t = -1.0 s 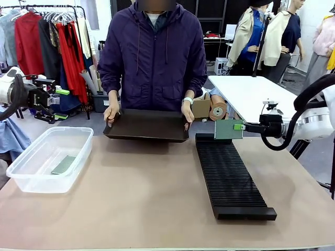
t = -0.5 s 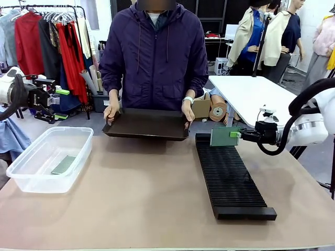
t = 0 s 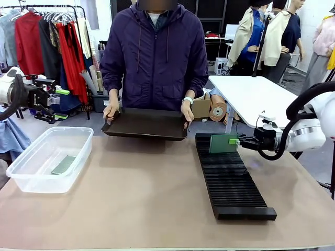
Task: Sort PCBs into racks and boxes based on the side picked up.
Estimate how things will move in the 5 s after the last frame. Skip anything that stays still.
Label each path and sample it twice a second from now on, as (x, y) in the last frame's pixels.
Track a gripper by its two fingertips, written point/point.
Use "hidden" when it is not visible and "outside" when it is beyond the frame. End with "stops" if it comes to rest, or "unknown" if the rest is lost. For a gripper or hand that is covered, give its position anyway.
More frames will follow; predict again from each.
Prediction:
green circuit board: (224, 143) (224, 146) (224, 149) stops
robot's right gripper: (238, 141)/(238, 141) (238, 145)/(238, 145) (238, 146)/(238, 147) (237, 147)/(238, 148) (237, 148)/(237, 148) (237, 149)/(237, 149) (237, 149)/(237, 149) (237, 150)/(238, 150) (237, 149)/(240, 152) (237, 146)/(243, 152) (237, 145)/(245, 152)

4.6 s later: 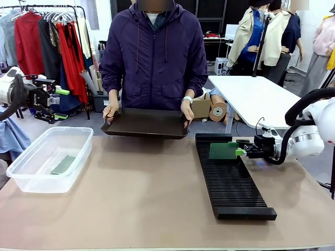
robot's right gripper: (237, 145)/(244, 152) (237, 145)/(245, 152) (237, 145)/(245, 152) (237, 145)/(245, 152) (236, 143)/(243, 150) (234, 128)/(242, 134) (239, 123)/(244, 116) (241, 126)/(245, 107) (248, 121)/(253, 101) (250, 122)/(255, 101) (250, 123)/(255, 102)

